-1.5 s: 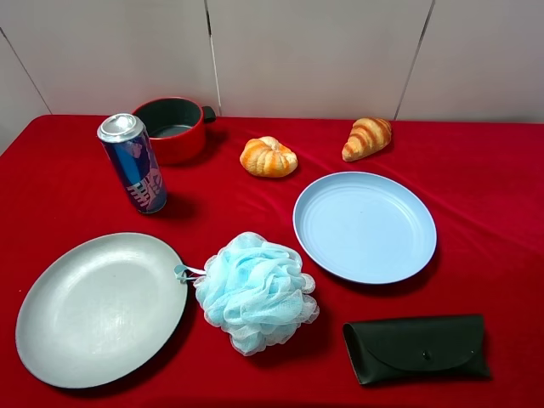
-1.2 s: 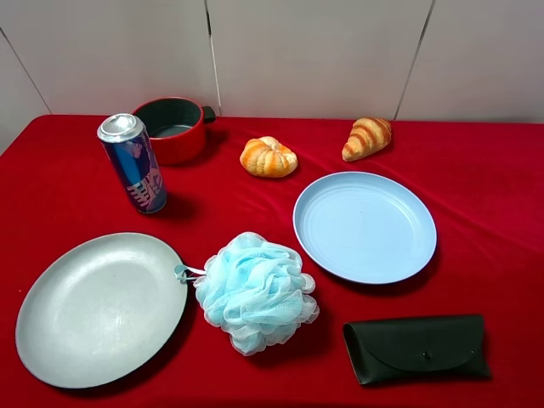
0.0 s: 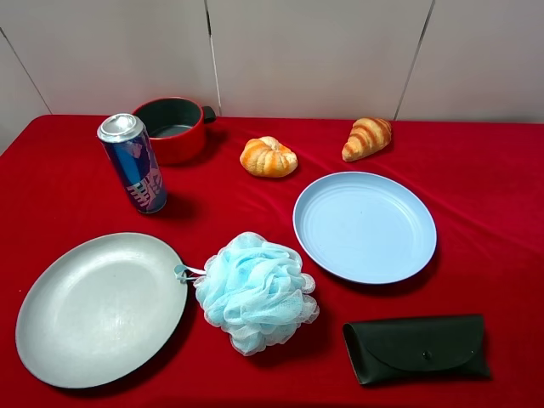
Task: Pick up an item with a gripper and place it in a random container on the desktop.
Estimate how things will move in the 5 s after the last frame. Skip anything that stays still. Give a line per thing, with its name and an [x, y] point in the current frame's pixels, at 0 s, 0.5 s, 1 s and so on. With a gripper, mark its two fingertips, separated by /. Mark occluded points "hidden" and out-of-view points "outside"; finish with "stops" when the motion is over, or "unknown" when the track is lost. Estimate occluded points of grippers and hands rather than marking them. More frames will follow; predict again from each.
black robot gripper: outside outside outside outside [402, 52]/[477, 55] [380, 56]/[450, 62] [357, 76]/[416, 81] [347, 93]/[401, 98] [347, 109]/[399, 114] [346, 121]/[395, 127] [345, 127]/[392, 135]

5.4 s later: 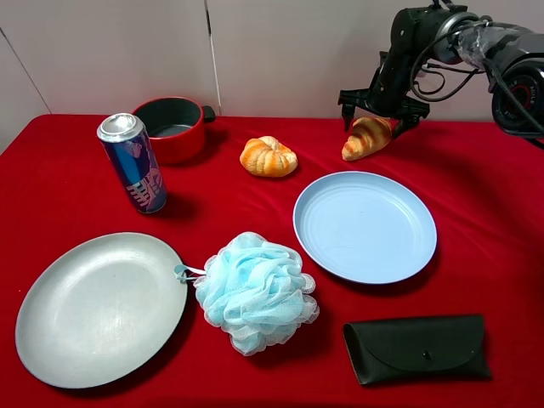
long striped croissant: [367, 139] [370, 139] [369, 139] [370, 137] [374, 130] [376, 113] [358, 93] [357, 105] [360, 132] [365, 164] [369, 196]
black robot gripper: [346, 131]/[394, 138] [354, 132]/[394, 136] [360, 131]/[389, 134] [361, 129]/[390, 133] [366, 122]/[395, 125] [368, 104]/[399, 108] [349, 82]/[380, 87] [346, 94]/[381, 97] [347, 121]/[384, 122] [350, 153]/[388, 152] [353, 185]/[392, 182]

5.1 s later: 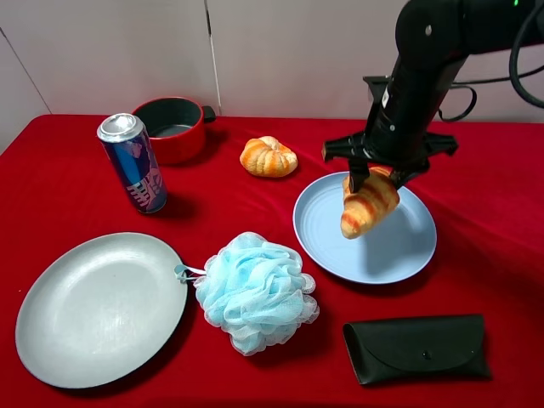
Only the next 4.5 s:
long striped croissant: [370, 203] [373, 212] [374, 218] [372, 232] stops
black robot gripper: [354, 192]/[393, 189] [358, 201]/[396, 198] [352, 207]/[403, 202] [348, 207]/[414, 200] [371, 186]/[448, 177] [409, 151]/[498, 149] outside outside outside outside

